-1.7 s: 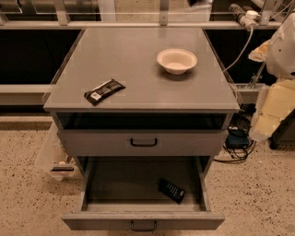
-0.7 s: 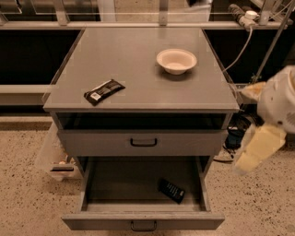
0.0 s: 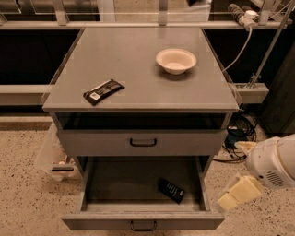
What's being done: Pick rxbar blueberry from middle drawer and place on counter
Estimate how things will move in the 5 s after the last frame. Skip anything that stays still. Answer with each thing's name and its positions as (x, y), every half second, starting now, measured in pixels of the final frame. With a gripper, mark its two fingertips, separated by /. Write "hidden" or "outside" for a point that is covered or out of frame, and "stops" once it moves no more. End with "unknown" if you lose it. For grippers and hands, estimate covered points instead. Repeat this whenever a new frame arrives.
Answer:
robot gripper with yellow fingers: (218, 207)/(236, 145) (208, 206)/(231, 150) (199, 204)/(226, 154) (191, 201)/(220, 158) (183, 199)/(215, 162) (175, 206)/(206, 168) (171, 205)/(202, 168) (171, 204)/(201, 170) (169, 202)/(199, 171) (164, 200)/(192, 168) (160, 201)/(186, 168)

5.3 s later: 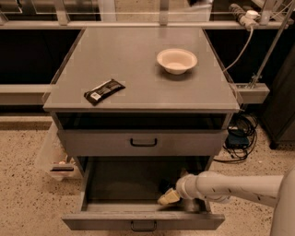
blue rxbar blueberry: (172, 191) (172, 191) (172, 191) (172, 191) (172, 191) (173, 187) (173, 187) (174, 186) (177, 185) (187, 185) (198, 182)
robot gripper with yellow fingers: (159, 202)/(183, 170) (162, 205)/(186, 173) (164, 207)/(188, 177) (165, 204)/(186, 179) (168, 199)/(180, 184) (170, 193)/(178, 182) (171, 193)/(178, 182) (172, 192)/(179, 181) (174, 191)/(181, 180) (184, 192)/(193, 180) (195, 189)/(206, 177)

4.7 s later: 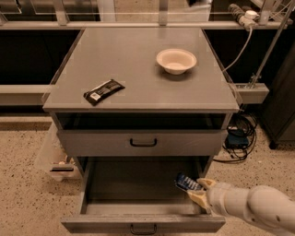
blue rxbar blueberry: (190, 185) (201, 180) (203, 173) (200, 164) (193, 150) (185, 135) (186, 126) (186, 112) (178, 85) (179, 83) (180, 80)
robot gripper with yellow fingers: (188, 192)/(197, 180) (198, 188)/(210, 175) (200, 181)/(211, 167) (197, 173)/(207, 156) (191, 160)/(198, 140) (185, 145)/(190, 123) (185, 135)/(190, 113) (186, 120)/(190, 99) (182, 92)/(183, 72) (182, 89)/(184, 70) (182, 86)/(184, 69)

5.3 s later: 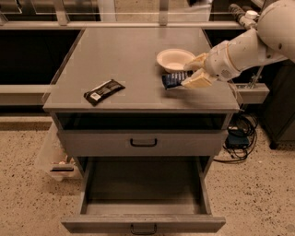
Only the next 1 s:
blue rxbar blueberry: (181, 79) (181, 83) (183, 94)
robot gripper with yellow fingers: (182, 83)/(184, 68) (182, 86)/(184, 69) (182, 93)/(184, 71)

